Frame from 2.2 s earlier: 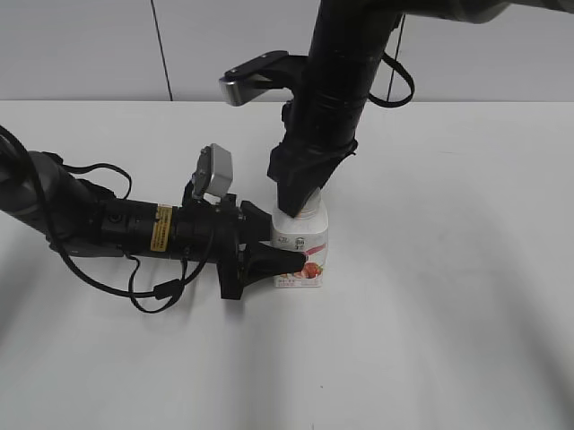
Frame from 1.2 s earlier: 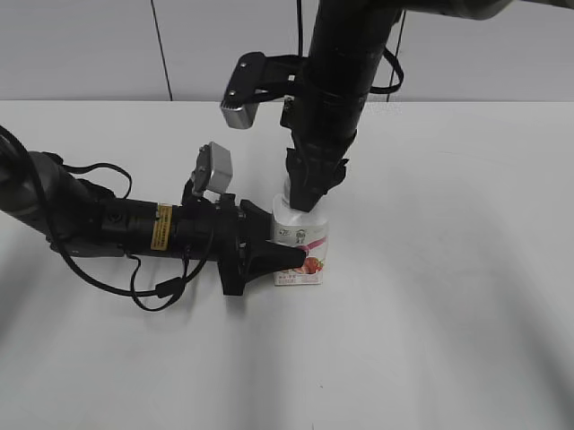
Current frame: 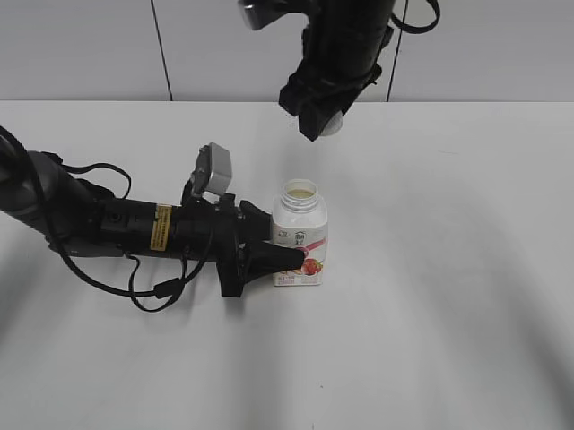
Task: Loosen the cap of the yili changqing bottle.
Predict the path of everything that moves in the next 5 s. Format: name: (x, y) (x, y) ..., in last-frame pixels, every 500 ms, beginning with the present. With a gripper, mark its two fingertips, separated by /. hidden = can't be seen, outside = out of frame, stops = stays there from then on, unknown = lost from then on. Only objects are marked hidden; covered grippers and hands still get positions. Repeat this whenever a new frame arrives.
white bottle cap: (326, 123) (412, 127) (460, 203) (462, 228) (458, 234) (457, 237) (455, 241) stops
white yogurt bottle: (300, 234) (300, 234) (300, 234) (300, 234) (300, 234) (300, 234) (299, 238) (299, 240) (300, 239) (300, 243) (300, 246)
robot's right gripper: (318, 134)/(340, 116) (407, 126)/(433, 120) (445, 221)/(473, 219) (443, 237)/(472, 236) (439, 241)/(468, 240) (439, 241)/(467, 240) (432, 241)/(472, 240) (434, 244)/(474, 243) (434, 243)/(474, 242) (440, 219)/(475, 218) (443, 204)/(478, 203)

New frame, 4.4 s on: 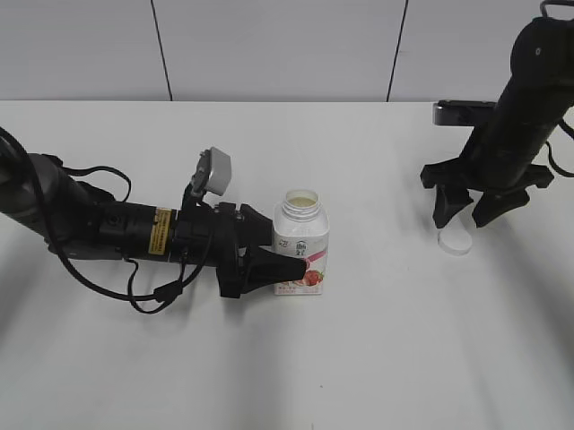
robot's left gripper: (301, 244)/(307, 268) (299, 240)/(307, 267) (303, 221)/(310, 249) (306, 194)/(313, 224) (307, 135)/(315, 166) (141, 38)/(182, 64) (60, 103)/(110, 106) (43, 143)/(94, 144) (28, 154)/(64, 157) outside/(26, 171) outside
robot's right gripper: (439, 223)/(474, 222) (443, 204)/(478, 203) (443, 204)/(478, 203) (446, 187)/(482, 187) (455, 155)/(493, 155) (472, 153)/(513, 153) (486, 178)/(528, 177) (502, 193)/(544, 191) (508, 183)/(552, 181) (565, 111)/outside outside

